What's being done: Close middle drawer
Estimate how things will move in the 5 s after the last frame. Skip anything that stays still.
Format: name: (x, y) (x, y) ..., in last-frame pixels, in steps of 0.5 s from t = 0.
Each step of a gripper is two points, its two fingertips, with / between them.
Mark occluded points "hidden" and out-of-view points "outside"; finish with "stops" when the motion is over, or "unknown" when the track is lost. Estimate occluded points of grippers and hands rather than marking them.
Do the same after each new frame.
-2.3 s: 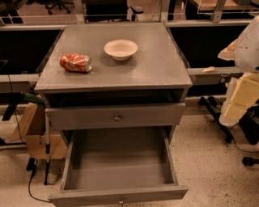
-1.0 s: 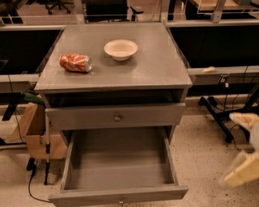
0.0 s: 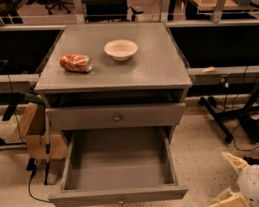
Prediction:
robot gripper: (223, 154)/(206, 205) outside outside outside outside outside outside outside outside (153, 195)/(153, 200) (151, 193)/(150, 199)

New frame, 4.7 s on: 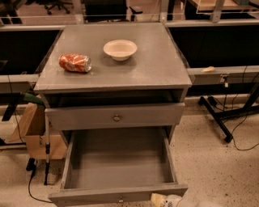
gray wooden drawer: (119, 166) (119, 165) (119, 165) (119, 164) (119, 164) (119, 163) (119, 161) (119, 159) (119, 157) (119, 155) (119, 154)
robot gripper: (153, 194)/(152, 200) (150, 193)/(149, 198) (147, 192)/(146, 197) (148, 191)/(147, 197) (149, 190)/(147, 196) (149, 188)/(147, 194) (148, 186)/(146, 192) (148, 182)/(146, 188) (148, 178)/(146, 183) (148, 175)/(146, 180) (150, 173)/(148, 178)

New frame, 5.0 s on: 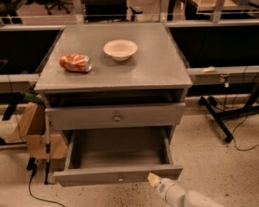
gray wooden drawer: (119, 154) (119, 152) (119, 150) (119, 149) (119, 149) (119, 149) (119, 148) (119, 147) (119, 147) (118, 146) (118, 145)
robot gripper: (150, 173)/(148, 178) (149, 169)/(147, 175) (149, 166)/(147, 171) (148, 163)/(146, 168) (148, 163)/(146, 168) (148, 163)/(146, 168) (149, 162)/(146, 167) (148, 160)/(145, 165) (148, 158)/(145, 163) (147, 157)/(144, 161) (146, 155)/(144, 159)

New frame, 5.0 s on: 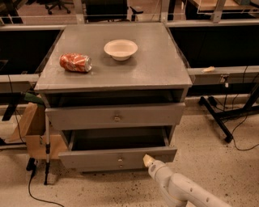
gray wooden drawer: (118, 145) (118, 145) (118, 145) (118, 144) (118, 144) (118, 143) (118, 142) (118, 141) (118, 139) stops
robot gripper: (146, 155)/(144, 159) (146, 155)/(144, 159) (146, 155)/(143, 159) (146, 154)/(143, 158) (145, 153)/(142, 157) (145, 152)/(142, 156) (144, 150)/(141, 155) (143, 148)/(140, 152) (142, 146)/(139, 150) (140, 143)/(137, 147) (139, 142)/(136, 146)

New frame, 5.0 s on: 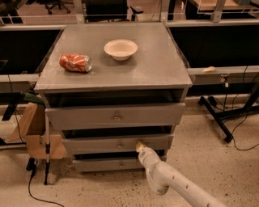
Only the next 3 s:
robot gripper: (139, 142)/(136, 146) (139, 142)/(136, 146) (139, 142)/(136, 146) (140, 142)/(137, 146) (143, 142)/(140, 146) (152, 143)/(150, 147) (157, 146)/(155, 149)

